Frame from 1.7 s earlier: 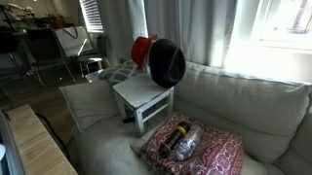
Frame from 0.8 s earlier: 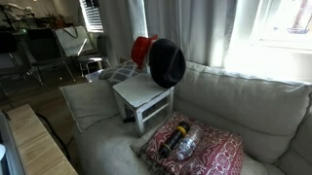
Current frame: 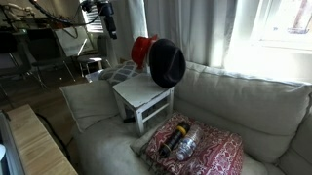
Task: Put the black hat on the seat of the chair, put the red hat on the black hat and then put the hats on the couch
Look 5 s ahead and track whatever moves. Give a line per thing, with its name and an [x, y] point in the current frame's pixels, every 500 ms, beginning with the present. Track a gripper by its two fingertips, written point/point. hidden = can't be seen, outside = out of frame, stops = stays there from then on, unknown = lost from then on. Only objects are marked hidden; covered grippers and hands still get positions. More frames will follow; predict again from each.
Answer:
red shiny hat: [143, 52] [143, 52] [143, 52] [143, 52] [142, 50] [137, 48] [125, 45] [119, 58] [119, 70] [128, 78] [134, 83]
gripper: [116, 39]/[113, 38] [118, 41]/[115, 40] [124, 47]/[122, 45] [135, 49]/[132, 47] [137, 49]/[136, 48] [130, 42]/[130, 41] [120, 38]/[120, 38] [113, 51]/[114, 50] [116, 63]/[117, 63] [126, 73]/[127, 72] [124, 76]/[128, 70]

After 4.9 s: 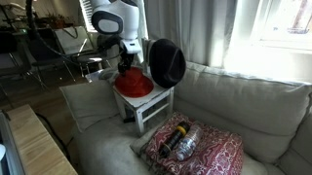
black fedora hat: [167, 63] [167, 63] [167, 63] [167, 63] [167, 63] [167, 63] [167, 63] [167, 63] [166, 63] [167, 60] [168, 57]
gripper: [124, 76]/[128, 70] [125, 71]/[130, 64] [125, 46]/[126, 45] [124, 48]/[126, 46] [149, 49]/[144, 45] [167, 54]/[158, 47] [171, 54]/[161, 48] [178, 56]/[165, 48] [171, 57]/[159, 48] [168, 53]/[164, 50] [172, 44]/[171, 43]

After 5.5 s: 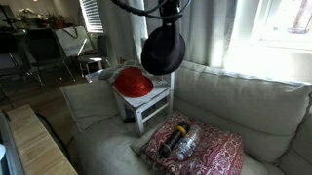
black fedora hat: [163, 50] [145, 40] [135, 38] [128, 43] [122, 51] [125, 55] [128, 65] [129, 72] [132, 77] [132, 81] [132, 83]
gripper: [165, 31]/[164, 30] [144, 20]/[144, 19] [132, 18]/[132, 17] [128, 21]/[128, 21] [119, 33]/[121, 33] [122, 39]/[123, 39] [125, 50]/[126, 50] [127, 57]/[128, 57] [131, 63]/[132, 63] [134, 69]/[138, 68] [132, 65]/[144, 63]

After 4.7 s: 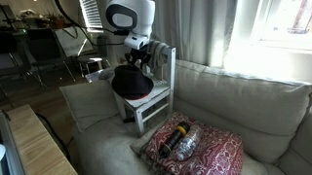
gripper: [134, 70]/[140, 69] [130, 61]/[143, 57] [115, 51]/[126, 47] [100, 52]/[109, 48] [99, 54]/[107, 50] [96, 66]/[99, 62] [99, 69]/[100, 66] [104, 71]/[104, 69] [110, 75]/[106, 72] [115, 76]/[110, 74] [116, 79]/[110, 76]

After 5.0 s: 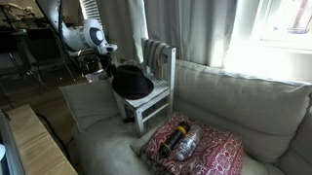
black fedora hat: [133, 83] [132, 83] [132, 83] [134, 83] [136, 80] [137, 78] [136, 76] [140, 76] [149, 76] [159, 77] [167, 83]
gripper: [116, 79]/[110, 76] [117, 80]/[114, 79] [117, 79]/[117, 79] [121, 76]/[121, 76] [125, 68]/[124, 68] [129, 60]/[129, 59] [130, 54]/[130, 54] [132, 54]/[131, 54] [151, 54]/[151, 53] [159, 55]/[158, 55] [158, 56]/[158, 55]

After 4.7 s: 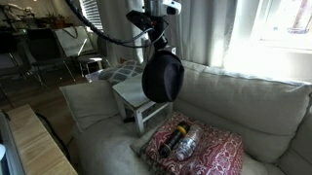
red shiny hat: hidden hidden hidden hidden hidden hidden [174, 99] [176, 102] [181, 105] [189, 105] [195, 103]
black fedora hat: [163, 77] [169, 86] [175, 94] [174, 95] [174, 95] [175, 98] [175, 102] [177, 107] [181, 110] [189, 110] [195, 108]
gripper: [158, 55]/[158, 54] [159, 58]/[158, 57] [172, 71]/[172, 71] [175, 73]/[175, 73] [178, 75]/[177, 74] [175, 77]/[175, 76] [177, 83]/[177, 82] [189, 91]/[189, 90] [198, 96]/[197, 95] [209, 94]/[208, 93] [208, 89]/[207, 88]

